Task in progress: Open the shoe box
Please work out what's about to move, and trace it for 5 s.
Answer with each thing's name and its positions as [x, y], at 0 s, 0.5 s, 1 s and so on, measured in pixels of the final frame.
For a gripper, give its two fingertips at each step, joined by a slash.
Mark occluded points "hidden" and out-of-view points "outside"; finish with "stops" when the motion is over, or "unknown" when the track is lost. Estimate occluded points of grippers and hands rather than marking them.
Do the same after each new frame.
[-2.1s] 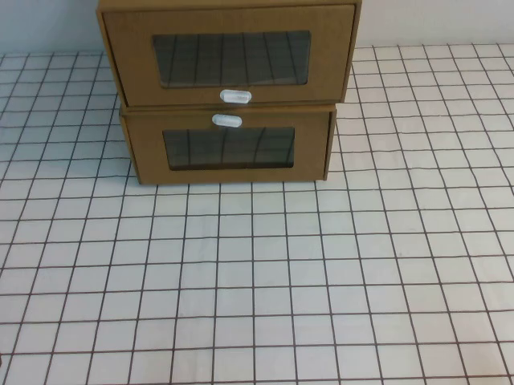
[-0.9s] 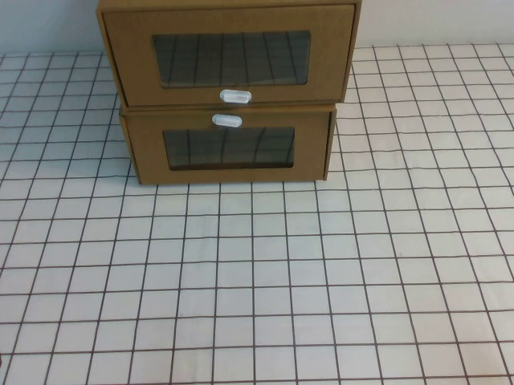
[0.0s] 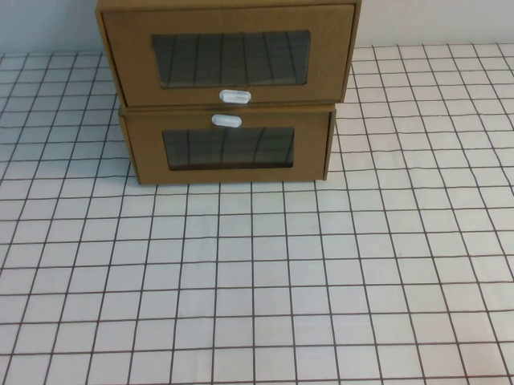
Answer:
brown cardboard shoe box drawer: [231, 47] [231, 47] [231, 47] [231, 47] [232, 47] [232, 49] [233, 51] [233, 53] stops
right gripper: outside outside outside outside outside outside outside [281, 116]/[251, 178] [273, 113]/[249, 168] [260, 108]/[245, 152] [246, 102]/[242, 136]

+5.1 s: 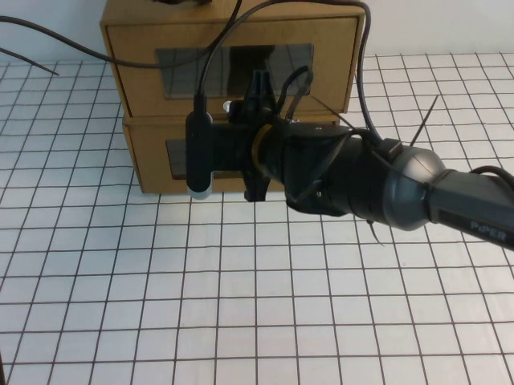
right gripper: [243, 101]/[241, 132] [247, 91]/[245, 123] [249, 86]/[247, 117] [244, 97]/[242, 125] [239, 95]/[237, 122] [243, 96]/[240, 124] [247, 96]/[243, 125] [248, 96]/[244, 126] [244, 97]/[240, 123] stops

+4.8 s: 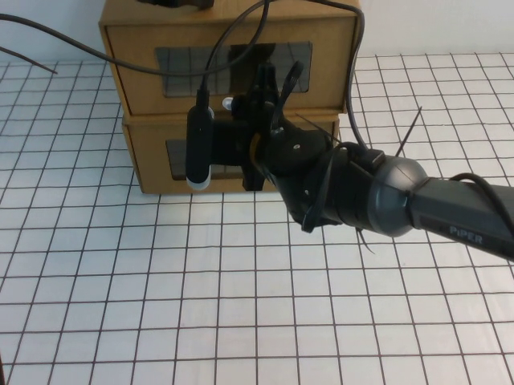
brown cardboard shoe box drawer: [232, 56] [232, 56] [232, 55] [235, 61] [238, 92] [244, 127] [245, 135] stops
left gripper: [203, 2]/[210, 6] [203, 1]/[209, 6] [203, 1]/[209, 6] [206, 1]/[212, 5] [205, 0]/[212, 2] [205, 0]/[211, 2] outside outside outside outside [3, 309]/[18, 318]
right gripper: [240, 98]/[239, 122] [243, 97]/[243, 118] [243, 96]/[243, 109] [246, 109]/[246, 117] [254, 161]/[254, 169] [268, 236]/[266, 249] [292, 234]/[277, 277] outside outside outside outside

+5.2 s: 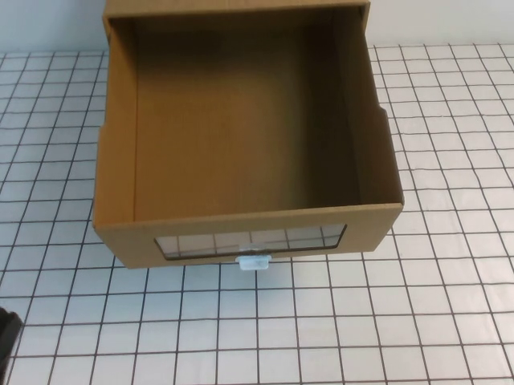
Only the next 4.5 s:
left gripper: [3, 309]/[18, 318] [26, 330]/[40, 337] [38, 340]/[51, 346] [38, 340]/[51, 346] [38, 340]/[51, 346] [38, 340]/[51, 346] [27, 334]/[40, 339] [17, 327]/[29, 333] [6, 341]/[13, 346] [0, 349]/[3, 354]

